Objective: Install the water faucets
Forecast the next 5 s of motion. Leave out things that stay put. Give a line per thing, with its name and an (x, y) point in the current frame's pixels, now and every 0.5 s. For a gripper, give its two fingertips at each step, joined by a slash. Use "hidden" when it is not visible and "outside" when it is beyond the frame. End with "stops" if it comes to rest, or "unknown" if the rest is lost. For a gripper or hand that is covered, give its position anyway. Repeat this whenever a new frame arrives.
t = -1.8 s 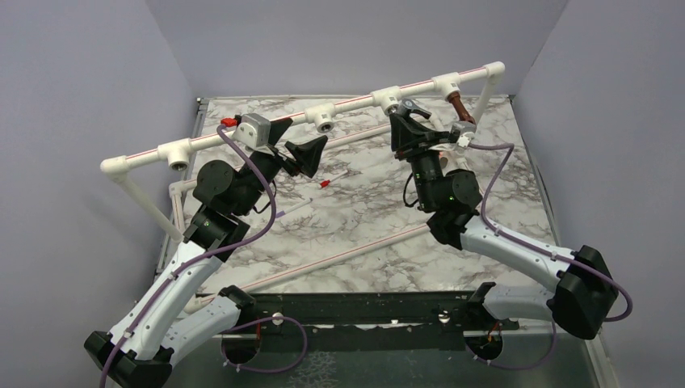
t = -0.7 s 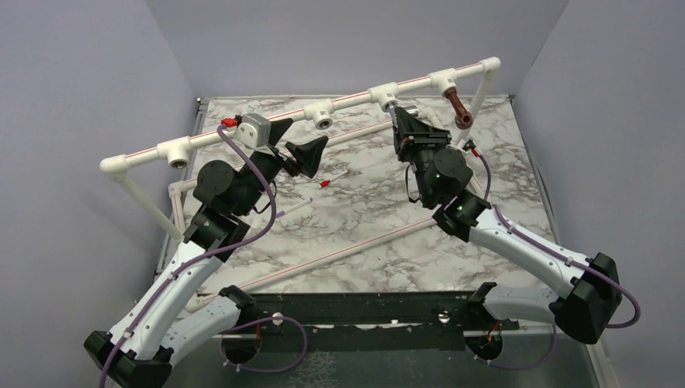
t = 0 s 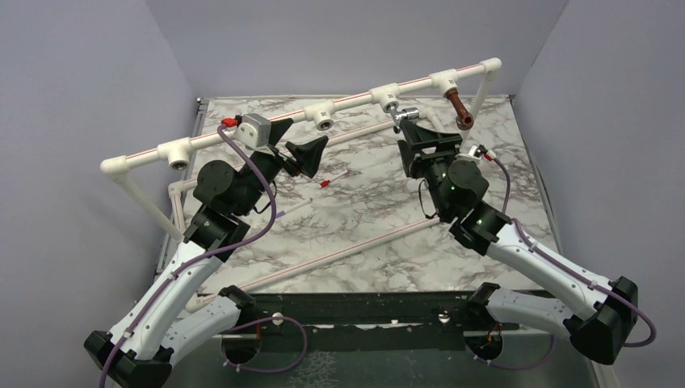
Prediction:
robot's right gripper: (403, 122)/(401, 139) (406, 134)/(414, 145) (404, 128)/(428, 118) (394, 149)/(416, 119) (395, 138)/(406, 116) (396, 122)/(402, 108) (398, 113)/(399, 110) (392, 118)/(398, 113) (388, 119)/(395, 117) (392, 119)/(395, 122) (396, 119)/(394, 124)

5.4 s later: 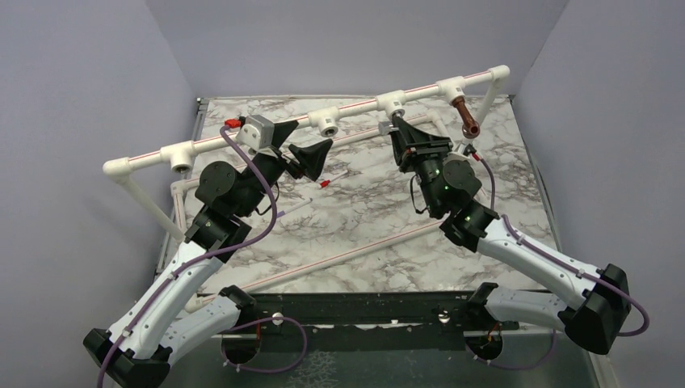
chrome faucet: (395, 126) (395, 125) (395, 125) (395, 125) (395, 125) (395, 125) (395, 125) (394, 125) (394, 124) (402, 121) (412, 118)
robot's right gripper: (397, 119)/(394, 125) (416, 121)/(409, 138) (427, 125)/(431, 140) (418, 137)/(444, 133) (410, 158)/(430, 133) (407, 142)/(417, 123) (397, 134)/(404, 118) (389, 131)/(393, 119) (388, 125)/(392, 118) (390, 118)/(400, 112) (405, 114)/(411, 116)

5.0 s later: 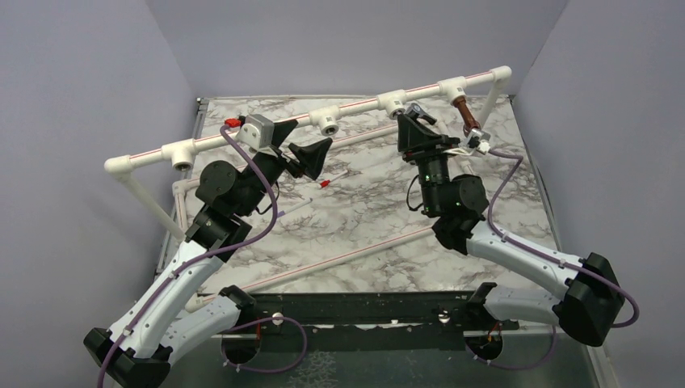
robot's right gripper: (405, 114)/(411, 115) (410, 113)/(408, 120) (411, 115)/(408, 122) (415, 121)/(413, 139) (417, 131)/(424, 145) (421, 136)/(444, 135) (419, 143)/(443, 122) (400, 141)/(411, 119) (394, 126)/(400, 113) (396, 116)/(398, 112) (392, 115)/(398, 111)

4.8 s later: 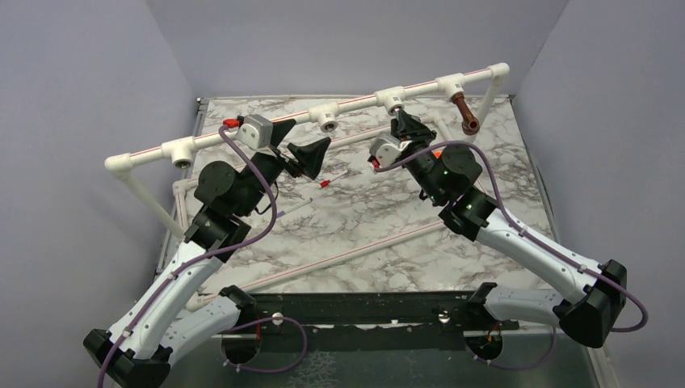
robot's right gripper: (394, 117)/(397, 112) (394, 113)/(400, 110) (401, 113)/(403, 116) (404, 113)/(403, 117) (408, 110)/(406, 123) (417, 119)/(416, 137) (412, 138)/(428, 142) (406, 151)/(433, 131) (403, 147)/(418, 122) (398, 134)/(406, 114) (395, 127)/(398, 110)

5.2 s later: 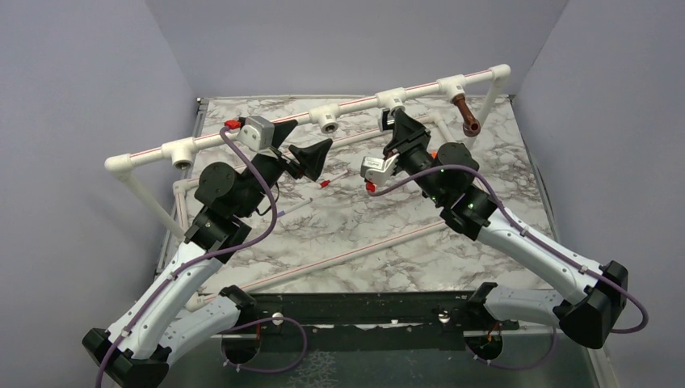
robot's right gripper: (395, 117)/(395, 113) (392, 118)/(397, 112) (394, 119)/(404, 116) (391, 120)/(400, 118) (394, 124)/(420, 118) (395, 119)/(428, 101) (381, 121)/(411, 98) (381, 118)/(409, 99) (379, 114)/(405, 97) (375, 132)/(400, 116) (379, 125)/(400, 112)

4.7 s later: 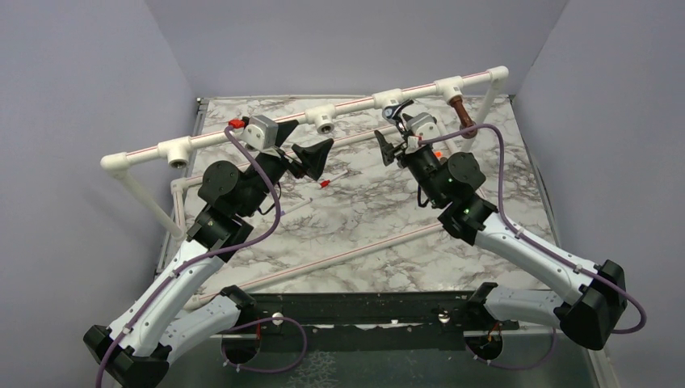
robot's right gripper: (375, 130)/(400, 115) (381, 118)/(400, 106) (382, 113)/(390, 108) (381, 116)/(393, 110) (382, 117)/(395, 111) (381, 135)/(417, 115) (422, 154)/(462, 139) (426, 193)/(459, 183) (441, 186)/(472, 184) (446, 180)/(476, 181) (444, 179)/(474, 180)

